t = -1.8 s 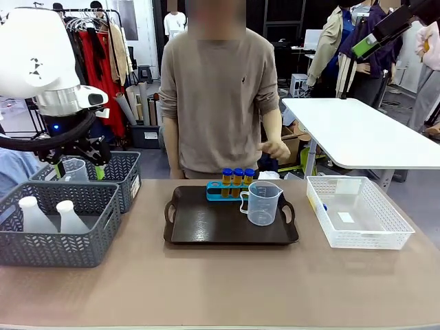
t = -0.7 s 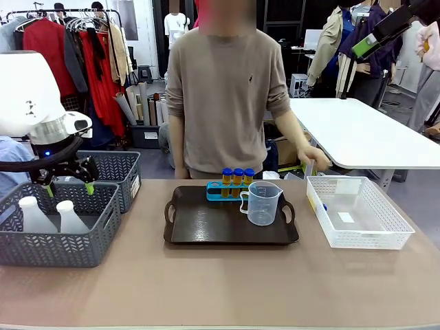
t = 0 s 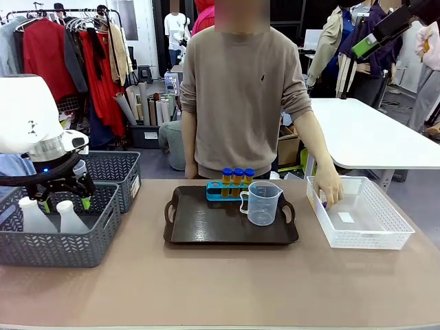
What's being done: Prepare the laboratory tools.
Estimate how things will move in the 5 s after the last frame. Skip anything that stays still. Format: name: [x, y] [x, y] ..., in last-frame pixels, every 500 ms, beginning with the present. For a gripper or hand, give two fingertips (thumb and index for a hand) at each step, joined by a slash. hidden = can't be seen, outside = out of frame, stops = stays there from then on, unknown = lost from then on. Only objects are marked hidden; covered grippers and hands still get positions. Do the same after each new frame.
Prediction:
translucent white conical flask: [73, 224] [73, 224] [73, 223] [77, 191] [87, 140] [107, 95] [117, 78] [127, 86] [162, 110] [151, 107] [129, 97]
blue-capped test tube of yellow liquid: [317, 204] [326, 196] [289, 133] [249, 62] [226, 12] hidden hidden [222, 18] [217, 98] [215, 162] [215, 183]
hand on the right: [318, 199]/[327, 209] [325, 193]/[335, 199] [292, 129]/[295, 123] [254, 53]/[252, 44] [232, 0]/[228, 0] outside outside outside [219, 88]/[212, 78] [219, 151]/[211, 150] [222, 165]/[215, 166]
robot's left gripper: [85, 208]/[51, 210] [84, 214]/[53, 216] [76, 216]/[61, 217] [75, 196]/[61, 197] [87, 122]/[72, 121] [110, 76]/[95, 74] [115, 60]/[102, 58] [123, 69]/[110, 67] [167, 97]/[155, 94] [153, 91]/[141, 89] [128, 80]/[115, 78]

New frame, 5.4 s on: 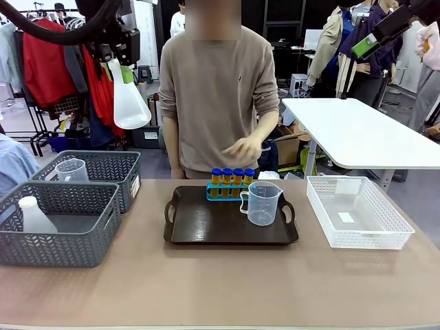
translucent white conical flask: [129, 98] [149, 116] [166, 133] [178, 150] [189, 166] [218, 186] [213, 190] [212, 196] [210, 202] [209, 206] [209, 207]
hand on the right: [232, 153]/[222, 153] [251, 166]/[253, 167] [263, 173]/[271, 175] outside outside outside outside outside outside outside outside
robot's left gripper: [129, 82]/[116, 79] [139, 91]/[126, 89] [178, 124]/[168, 119] [194, 153]/[185, 148] [195, 155]/[186, 150] [222, 174]/[214, 168] [219, 181]/[212, 175] [217, 187]/[210, 182] [216, 195]/[208, 189] [217, 195]/[206, 188] [221, 194]/[202, 183]

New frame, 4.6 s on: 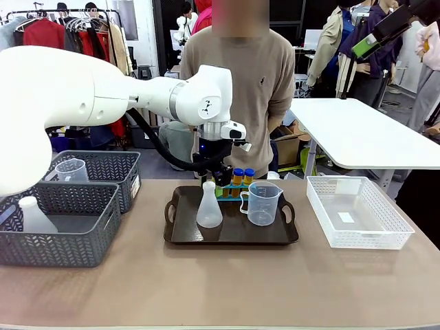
robot's left gripper: [218, 195]/[205, 187] [221, 194]/[202, 183] [221, 190]/[202, 179] [221, 192]/[202, 181] [218, 183]/[199, 173] [207, 140]/[189, 132] [187, 108]/[169, 104] [189, 111]/[172, 107] [178, 82]/[160, 80] [162, 49]/[147, 47] [153, 48]/[140, 47]

